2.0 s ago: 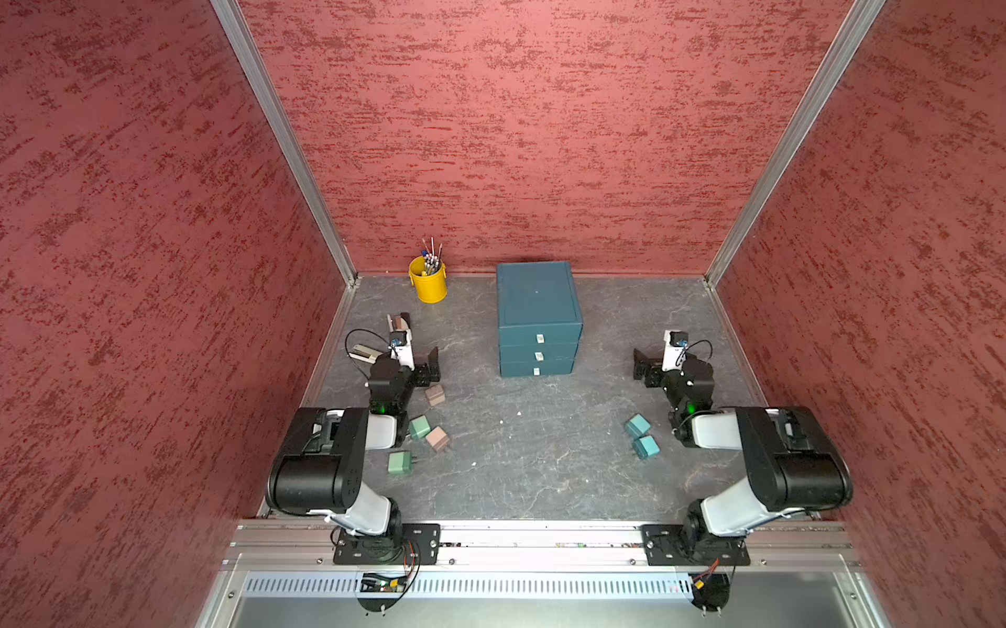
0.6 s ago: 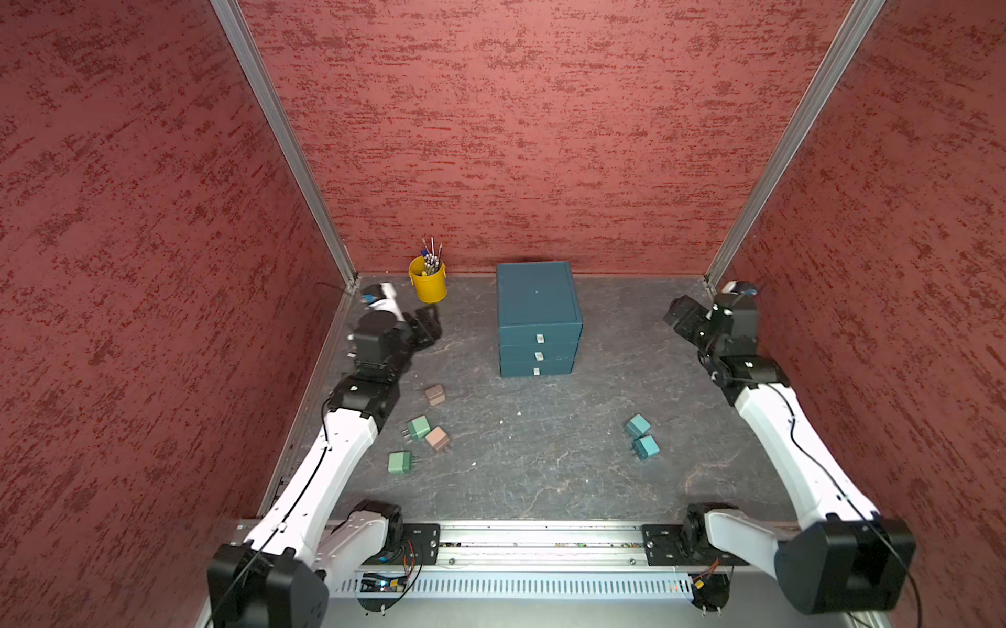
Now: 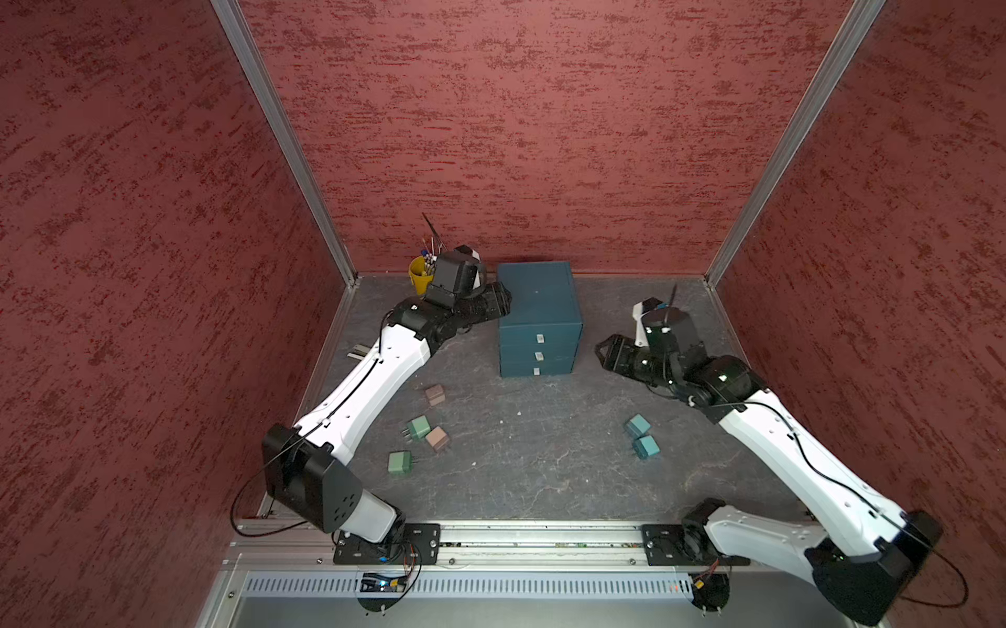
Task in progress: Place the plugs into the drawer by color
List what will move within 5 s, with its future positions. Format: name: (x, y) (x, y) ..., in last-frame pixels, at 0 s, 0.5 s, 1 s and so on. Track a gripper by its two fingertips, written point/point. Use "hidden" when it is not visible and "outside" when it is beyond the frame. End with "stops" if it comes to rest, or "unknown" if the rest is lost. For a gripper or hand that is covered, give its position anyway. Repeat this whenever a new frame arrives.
teal top drawer: (539, 334) (539, 334) (539, 334) (539, 334) (539, 334) (539, 334) (539, 334) (542, 344) (544, 355) stops
robot's left gripper: (487, 303)/(511, 296) (486, 316)/(509, 309) (489, 318)/(508, 313) (490, 316)/(507, 312) (489, 315)/(506, 312) (489, 314)/(505, 312) (490, 314)/(505, 312) (489, 314)/(505, 312) (490, 314)/(505, 312) (484, 313)/(502, 310) (463, 297)/(487, 292)
robot's right gripper: (597, 347)/(618, 355) (549, 354)/(562, 357) (538, 350)/(550, 353) (538, 342)/(546, 343) (535, 340)/(546, 342) (532, 338)/(548, 341) (537, 337)/(542, 338) (543, 353)/(543, 353) (545, 383)/(545, 383) (562, 379)/(593, 379) (650, 394)/(693, 406)

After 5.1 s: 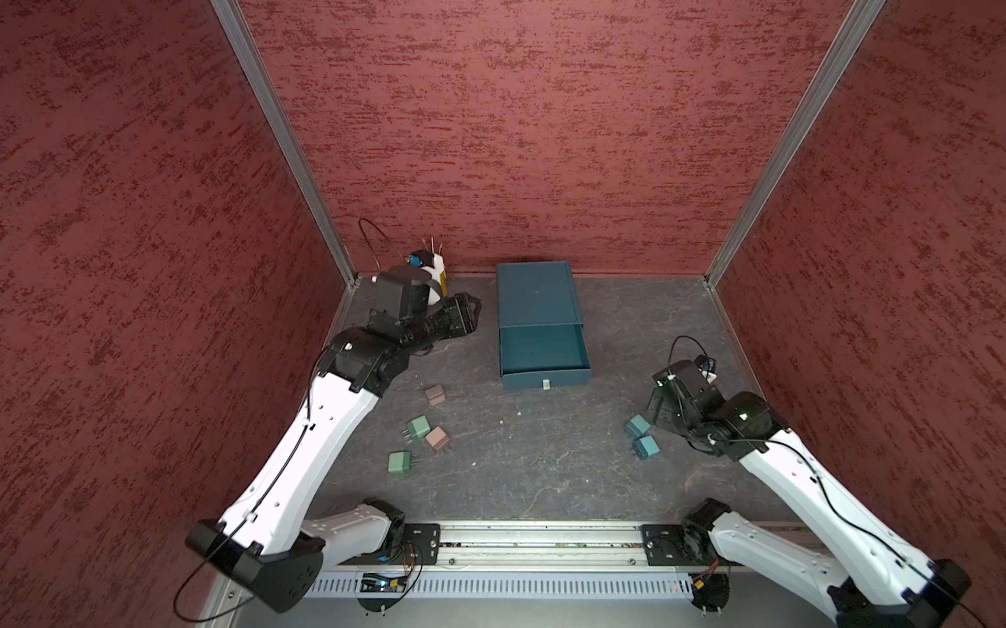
pink plug: (437, 438) (437, 438) (437, 438) (438, 439) (440, 440) hidden hidden hidden (542, 359) stops
robot's left gripper: (456, 308)/(480, 303) (414, 412)/(438, 402) (418, 461)/(444, 442) (429, 437)/(452, 419) (434, 441)/(453, 429) (431, 427)/(448, 418) (461, 312)/(481, 308) (537, 336)/(556, 340) (532, 332)/(560, 338) (500, 317)/(530, 319) (406, 375)/(434, 362)
robot's right gripper: (653, 405)/(695, 420) (636, 414)/(669, 430) (642, 408)/(668, 421) (641, 409)/(663, 420) (639, 408)/(660, 419) (639, 403)/(660, 413) (620, 385)/(638, 393) (608, 388)/(626, 394) (606, 389)/(624, 396) (596, 358)/(619, 364) (571, 308)/(599, 314)

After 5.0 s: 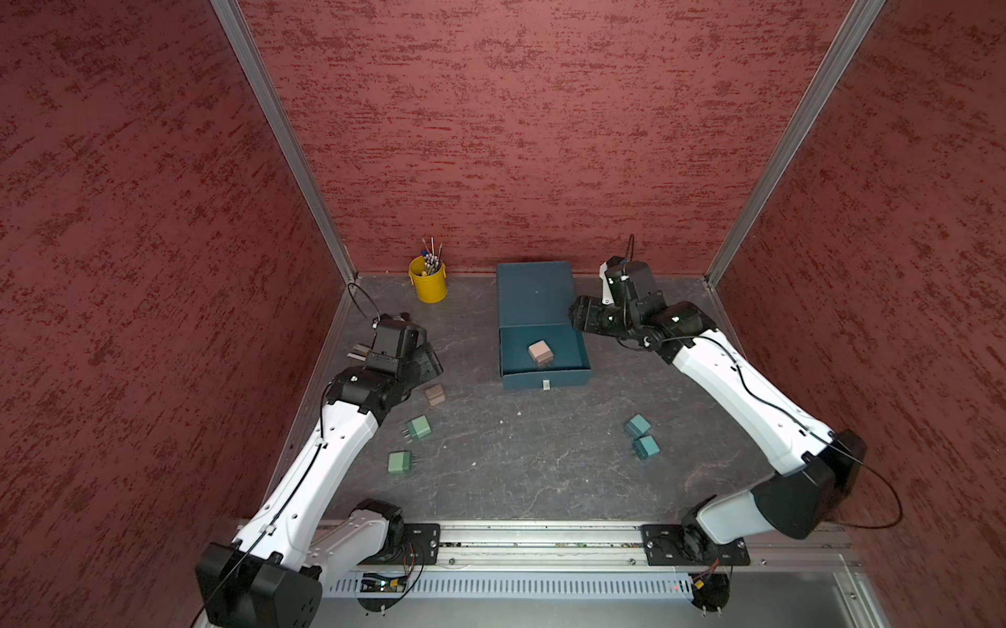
pink plug: (435, 394) (435, 394) (435, 394) (435, 394) (435, 394) (435, 394) hidden hidden hidden (560, 367) (560, 367)
robot's left gripper: (407, 370)/(435, 357) (408, 401)/(438, 380) (418, 401)/(448, 380) (427, 395)/(449, 381) (428, 397)/(449, 385) (429, 397)/(445, 389) (436, 323)/(456, 317) (526, 329)/(546, 332) (534, 340)/(557, 345) (513, 322)/(545, 325) (479, 309)/(508, 303)
robot's right gripper: (571, 311)/(600, 316) (568, 308)/(594, 312) (591, 316)/(616, 320) (607, 334)/(630, 339) (606, 339)/(628, 344) (606, 345)/(628, 350) (607, 347)/(629, 352) (611, 364)/(631, 369) (614, 366)/(634, 371) (603, 375)/(623, 377) (554, 406)/(570, 401)

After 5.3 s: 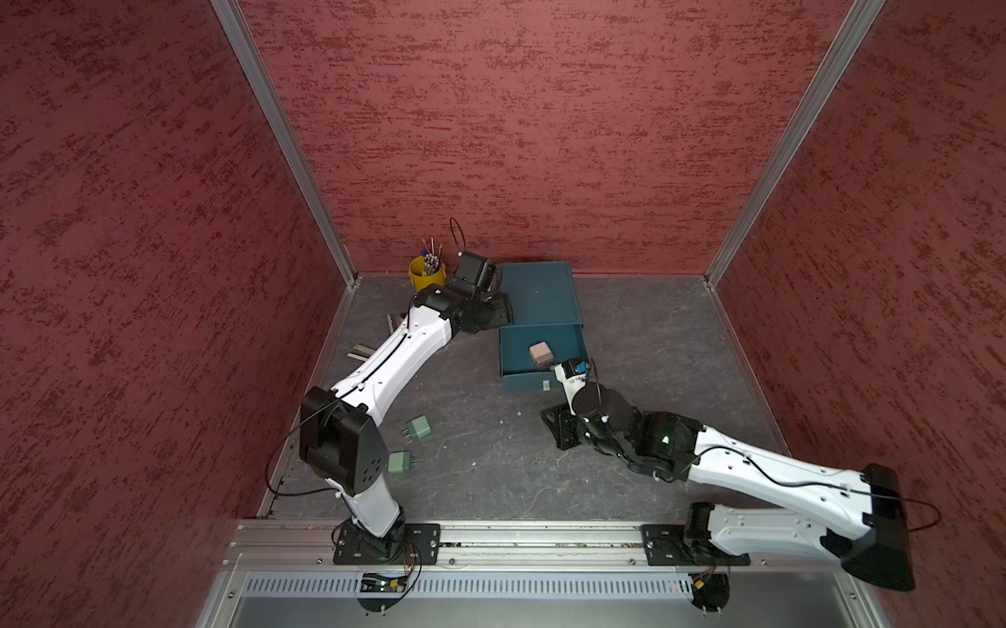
teal top drawer: (544, 356) (544, 352) (541, 340) stops
robot's right gripper: (541, 414)/(549, 412) (524, 391)/(540, 387) (518, 354)/(534, 351) (511, 336)/(528, 334) (545, 355)/(560, 356) (546, 366)/(553, 371) (537, 359)/(542, 363) (536, 356)/(540, 361) (537, 353)/(538, 355) (537, 360)/(537, 360) (544, 386)/(544, 386)

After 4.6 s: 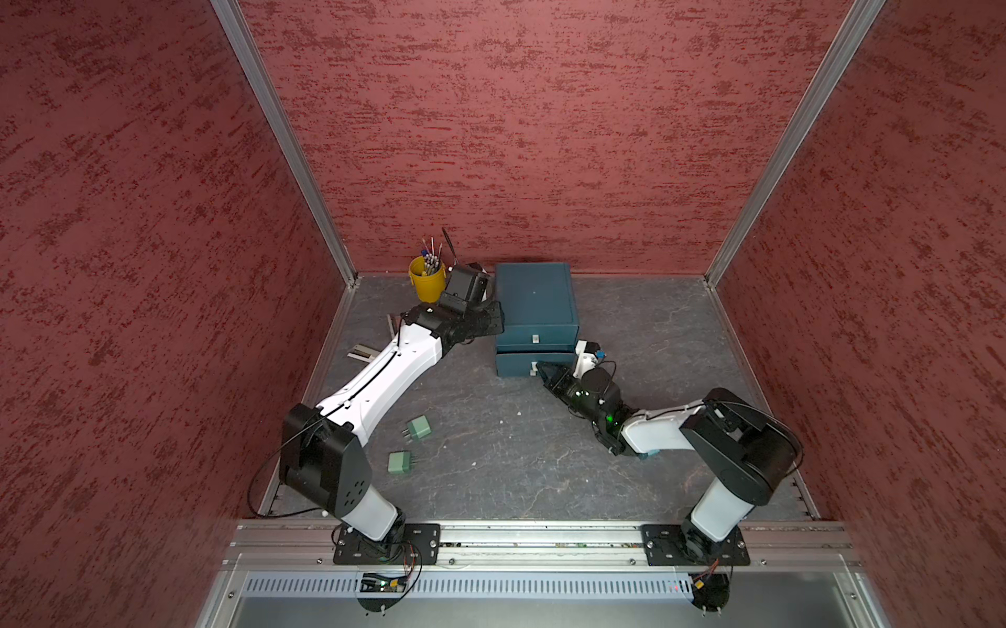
blue plug: hidden hidden (637, 425) hidden (637, 425) (637, 425) (637, 426) (637, 427) (632, 403) hidden hidden
robot's left gripper: (489, 319)/(503, 317) (489, 319)/(503, 317) (489, 319)/(503, 317) (485, 322)/(502, 319) (474, 313)/(493, 309) (464, 343)/(483, 339) (465, 355)/(485, 350) (469, 328)/(499, 322) (481, 324)/(505, 317) stops
robot's right gripper: (538, 364)/(538, 365) (545, 388)/(545, 388) (547, 399)/(547, 399) (568, 377)/(595, 384) (632, 383)/(665, 396) (629, 413)/(656, 426) (626, 415)/(650, 426) (628, 416)/(643, 423) (624, 391)/(640, 396) (558, 361)/(575, 361) (542, 363)/(560, 363)

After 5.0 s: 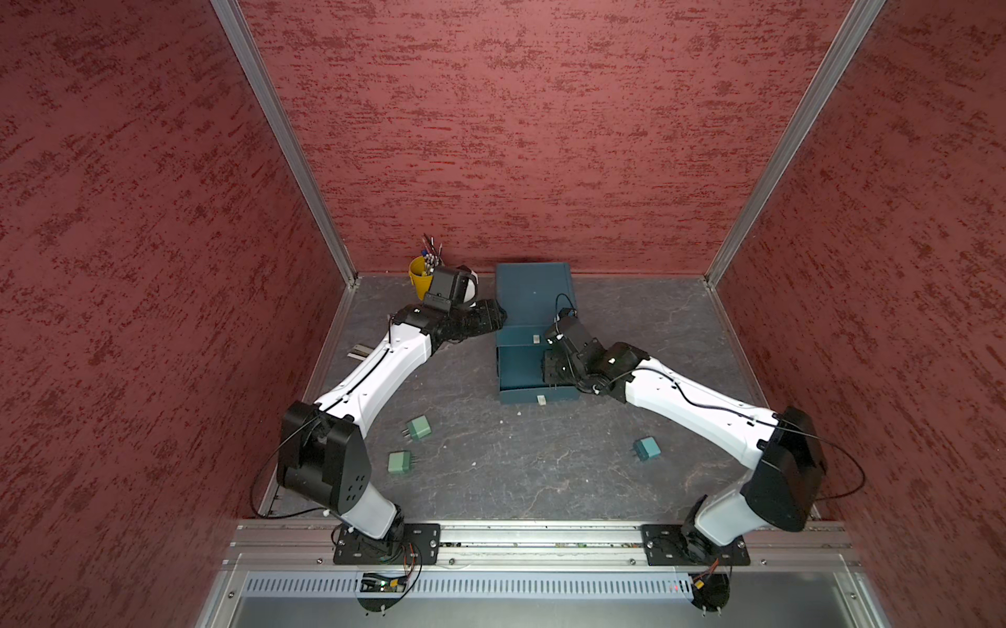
blue plug: (646, 447) (646, 447) (646, 447) (643, 449) (637, 450) (633, 451) (630, 450) (626, 430) hidden (536, 355) (536, 355)
robot's right gripper: (542, 363)/(560, 363) (568, 362)/(598, 363) (630, 420)/(668, 436) (631, 431)/(657, 447) (628, 435)/(649, 448) (616, 439)/(643, 454) (621, 441)/(639, 451) (611, 418)/(629, 426) (550, 365)/(568, 367) (532, 349)/(559, 352) (552, 375)/(562, 374)

